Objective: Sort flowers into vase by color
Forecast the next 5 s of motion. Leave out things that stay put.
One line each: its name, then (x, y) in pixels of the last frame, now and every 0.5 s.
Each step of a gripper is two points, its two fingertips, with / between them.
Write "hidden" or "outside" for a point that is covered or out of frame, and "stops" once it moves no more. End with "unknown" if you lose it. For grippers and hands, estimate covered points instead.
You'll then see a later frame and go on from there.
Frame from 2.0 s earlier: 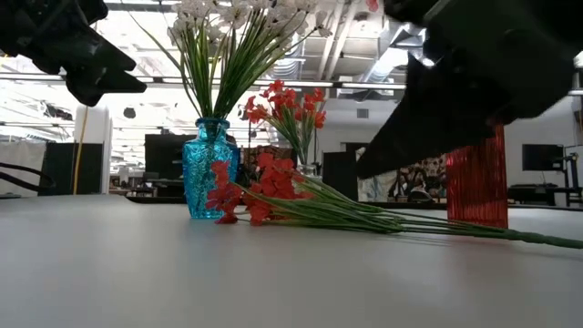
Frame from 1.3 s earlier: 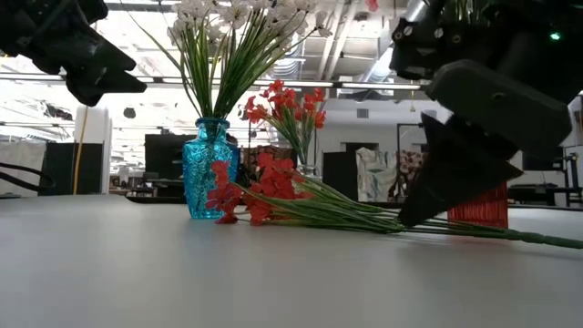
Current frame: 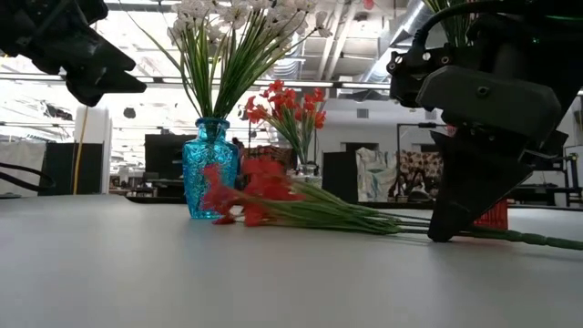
red artificial flower bunch: (353, 212) (344, 205) hidden hidden hidden hidden hidden hidden hidden (353, 7) (352, 7)
robot's left gripper: (143, 86)/(133, 68) (144, 86)/(133, 68) (144, 86)/(133, 67) (144, 86)/(133, 67) (144, 86)/(133, 67) (147, 74)/(135, 53) (145, 1)/outside outside outside outside outside
robot's right gripper: (453, 246)/(457, 243) (492, 234)/(492, 234) outside outside outside outside outside outside outside (349, 1)/(349, 2) (348, 1)/(348, 2)

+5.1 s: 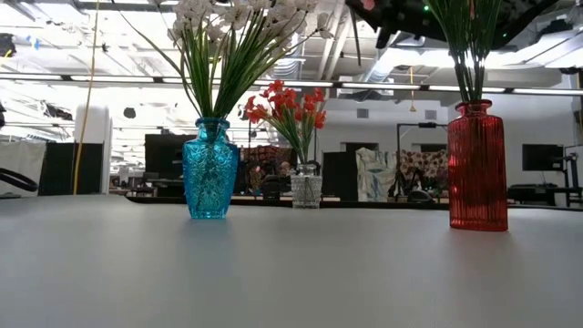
red artificial flower bunch: (352, 7) (350, 7) (349, 7) (348, 7) (348, 7) (345, 7) (346, 8) (351, 9) (352, 13) (344, 29) (331, 51)
robot's left gripper: outside outside outside outside outside outside outside outside (218, 9)/(218, 9) (175, 35)/(175, 35) (170, 34)/(170, 34)
robot's right gripper: outside outside (344, 1)/(344, 2) (343, 4)/(343, 5) (343, 5)/(343, 7) (342, 6)/(342, 10) (342, 13)/(342, 14) (348, 20)/(348, 20) (349, 20)/(349, 20) (340, 46)/(340, 46) (319, 79)/(319, 80)

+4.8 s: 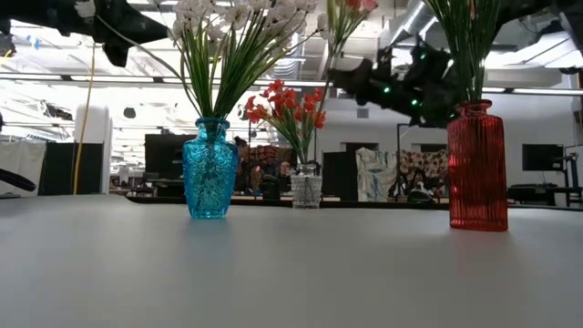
red artificial flower bunch: (335, 46) (325, 59) (318, 77) (311, 94) (304, 111) stops
robot's left gripper: (170, 35)/(170, 35) (170, 36)/(170, 36) (170, 36)/(170, 36) (170, 36)/(170, 36) (170, 36)/(170, 36) (169, 36)/(169, 36) (149, 21)/(149, 21) (138, 44)/(138, 44) (149, 57)/(149, 57) (149, 55)/(149, 55) (152, 63)/(152, 63)
robot's right gripper: (329, 69)/(329, 69) (313, 90)/(314, 90) (313, 108)/(313, 108) (309, 121)/(310, 121) (306, 124)/(310, 127) (324, 122)/(329, 128) (360, 80)/(364, 87) (401, 50)/(401, 50) (421, 64)/(421, 64) (432, 78)/(432, 78) (438, 92)/(438, 92)

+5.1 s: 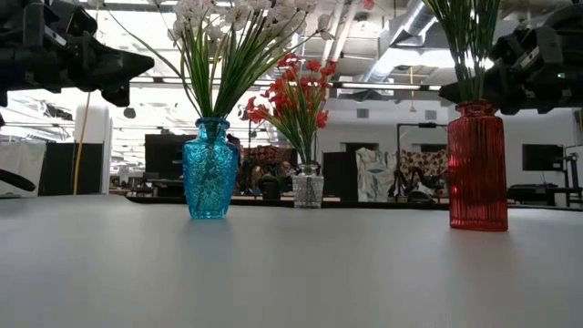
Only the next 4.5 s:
robot's left gripper: (152, 64)/(152, 64) (154, 82)/(154, 82) (156, 84)/(156, 84) (159, 103)/(159, 103) (160, 109)/(160, 109) (161, 108)/(161, 108) (159, 90)/(159, 90) stops
robot's right gripper: (439, 93)/(439, 94) (446, 94)/(446, 94) (450, 104)/(450, 105) stops

